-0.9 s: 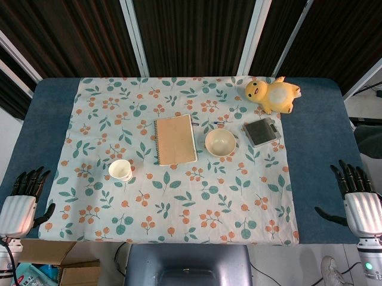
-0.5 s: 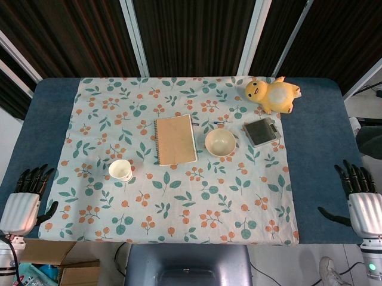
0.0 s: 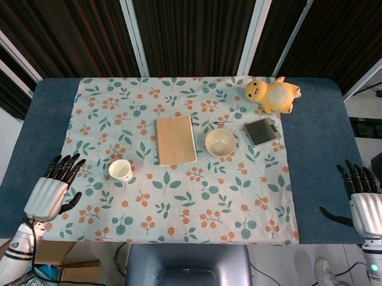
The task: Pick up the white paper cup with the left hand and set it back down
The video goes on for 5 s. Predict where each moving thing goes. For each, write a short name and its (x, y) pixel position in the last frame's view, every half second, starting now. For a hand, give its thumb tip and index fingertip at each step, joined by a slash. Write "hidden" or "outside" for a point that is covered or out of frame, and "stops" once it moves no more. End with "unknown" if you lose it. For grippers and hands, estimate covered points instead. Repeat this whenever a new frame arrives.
white paper cup: (121, 170) (121, 170) (121, 170) (121, 170) (123, 171) (129, 171) (141, 170) (139, 170) (139, 166) stops
left robot hand: (80, 192)/(85, 160) (113, 175)/(128, 149) (122, 176)/(136, 156) (124, 177)/(136, 158) (125, 177)/(136, 160) (129, 178)/(137, 161) (138, 176)/(143, 160) (134, 179)/(138, 154) (132, 178)/(142, 151) (138, 172)/(153, 150) (144, 173)/(160, 157)
right robot hand: (319, 207)/(337, 165) (325, 207)/(344, 165) (327, 207)/(347, 165) (328, 208)/(347, 166) (329, 209)/(347, 166) stops

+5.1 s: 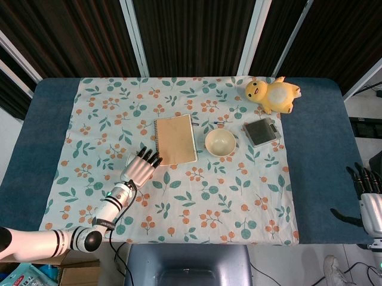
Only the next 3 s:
white paper cup: (139, 165) (139, 165) (138, 164) (141, 161) (133, 161) (131, 165) (130, 166)
left robot hand: (145, 173)/(162, 159) (144, 172)/(157, 159) (144, 172)/(156, 158) (144, 168)/(150, 151) (132, 164)/(133, 145) (129, 166)/(129, 144) (112, 174)/(112, 145)
right robot hand: (331, 209)/(347, 167) (331, 210)/(346, 167) (332, 209)/(346, 167) (326, 210)/(339, 167) (324, 210)/(338, 167) (326, 210)/(339, 167) (332, 210)/(347, 168)

